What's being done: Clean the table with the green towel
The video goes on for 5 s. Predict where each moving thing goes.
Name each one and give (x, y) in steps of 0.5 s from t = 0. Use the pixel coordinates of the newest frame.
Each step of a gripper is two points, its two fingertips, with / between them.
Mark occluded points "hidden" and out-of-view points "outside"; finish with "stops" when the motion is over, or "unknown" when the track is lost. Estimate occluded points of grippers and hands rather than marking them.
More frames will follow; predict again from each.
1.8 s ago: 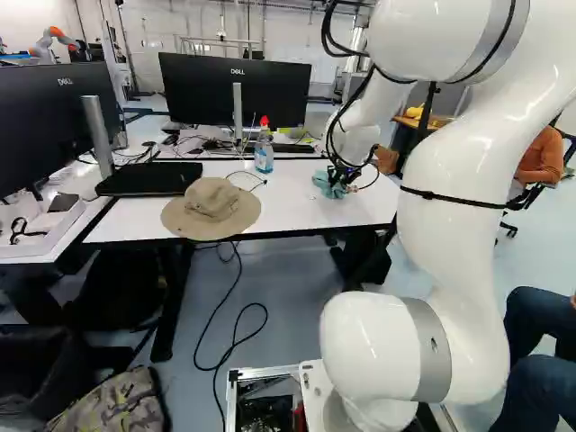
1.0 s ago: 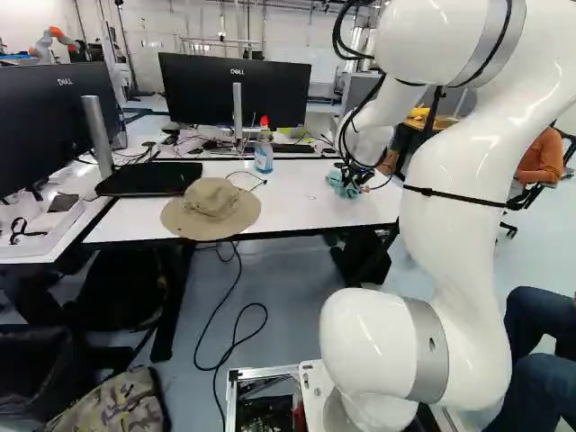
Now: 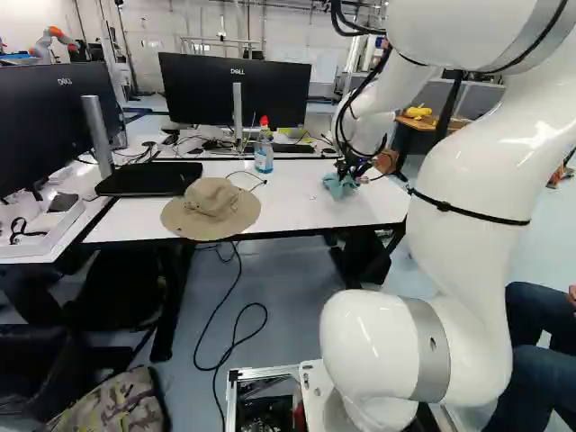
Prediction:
green towel: (339, 185) (340, 187) (339, 187) (338, 187) (329, 184) (320, 181) (318, 181) (315, 183) (312, 184) (309, 187) (307, 189)
robot's right gripper: (341, 182)/(347, 183) (340, 187)/(345, 187) (340, 187)/(346, 187) (340, 187)/(346, 187) (332, 182)/(338, 183) (322, 178)/(327, 178) (320, 179)/(326, 179) (315, 178)/(321, 179) (314, 181)/(320, 181) (313, 184)/(318, 184) (309, 188)/(315, 189)

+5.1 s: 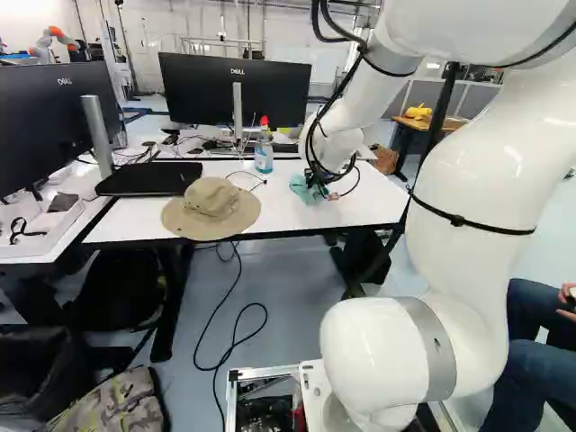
green towel: (306, 189) (306, 190) (307, 192) (307, 193) (307, 193) (309, 192) (308, 189) (299, 186) (291, 188) stops
robot's right gripper: (309, 188)/(315, 188) (310, 192)/(315, 192) (310, 198)/(316, 198) (310, 198)/(316, 199) (310, 198)/(316, 198) (312, 198)/(317, 198) (313, 193)/(318, 193) (303, 189)/(308, 189) (293, 192)/(298, 191) (298, 197)/(303, 197) (311, 198)/(316, 198)

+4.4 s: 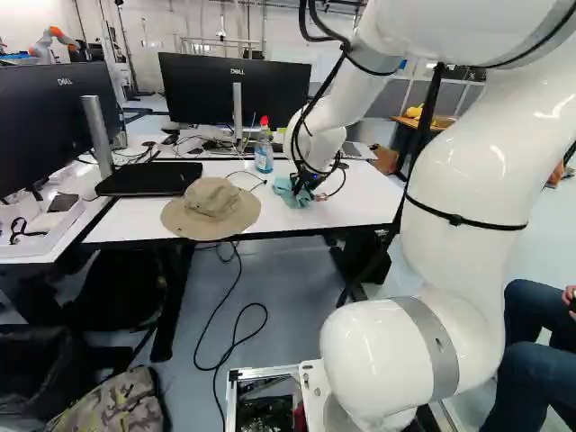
green towel: (292, 192) (294, 190) (297, 188) (300, 186) (291, 188) (295, 193) (307, 193) (307, 193) (307, 195) stops
robot's right gripper: (296, 196)/(301, 196) (308, 198)/(314, 198) (312, 193)/(317, 194) (303, 190)/(308, 190) (294, 192)/(299, 192) (299, 198)/(305, 198) (311, 197)/(316, 198) stops

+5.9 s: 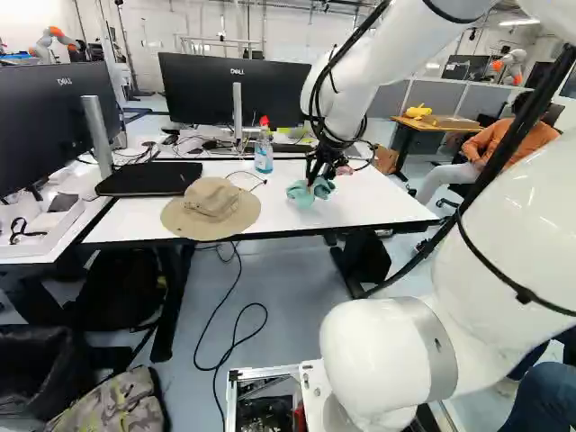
robot's right gripper: (310, 190)/(316, 190) (309, 187)/(315, 188) (317, 183)/(323, 184) (316, 179)/(321, 180) (309, 181)/(314, 182) (307, 188)/(312, 188) (307, 188)/(312, 189) (307, 194)/(312, 195) stops

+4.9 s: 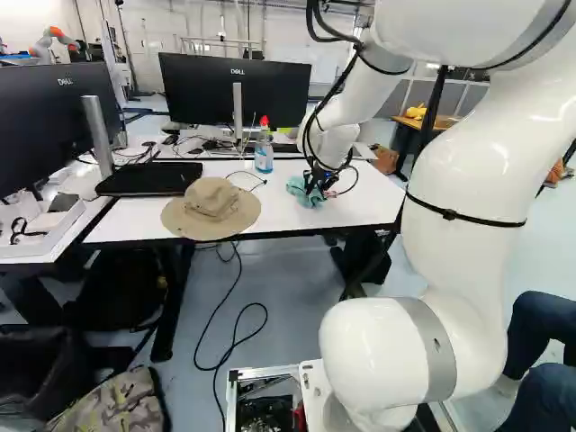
green towel: (305, 192) (306, 187) (297, 185) (291, 187) (297, 190) (304, 189) (310, 186) (300, 187) (297, 192) (304, 195) (312, 193)
robot's right gripper: (309, 197)/(314, 197) (310, 191)/(315, 191) (300, 188)/(306, 188) (294, 191)/(299, 191) (301, 196)/(306, 196) (313, 195)/(318, 196) (313, 190)/(318, 191) (302, 191)/(307, 191) (299, 197)/(305, 197) (308, 200)/(314, 201) (316, 198)/(321, 199)

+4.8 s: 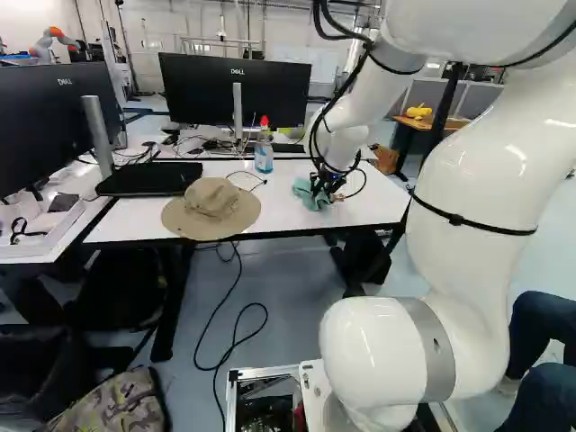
green towel: (311, 193) (313, 192) (312, 191) (309, 190) (308, 191) (311, 192) (313, 191) (319, 184) (327, 175) (331, 170) (336, 165)
robot's right gripper: (315, 199)/(321, 200) (316, 195)/(322, 196) (315, 189)/(321, 189) (309, 188)/(315, 188) (309, 190)/(315, 191) (311, 192)/(318, 192) (311, 192)/(318, 192) (320, 183)/(326, 184) (327, 175)/(333, 175) (331, 169)/(336, 170) (336, 165)/(341, 166)

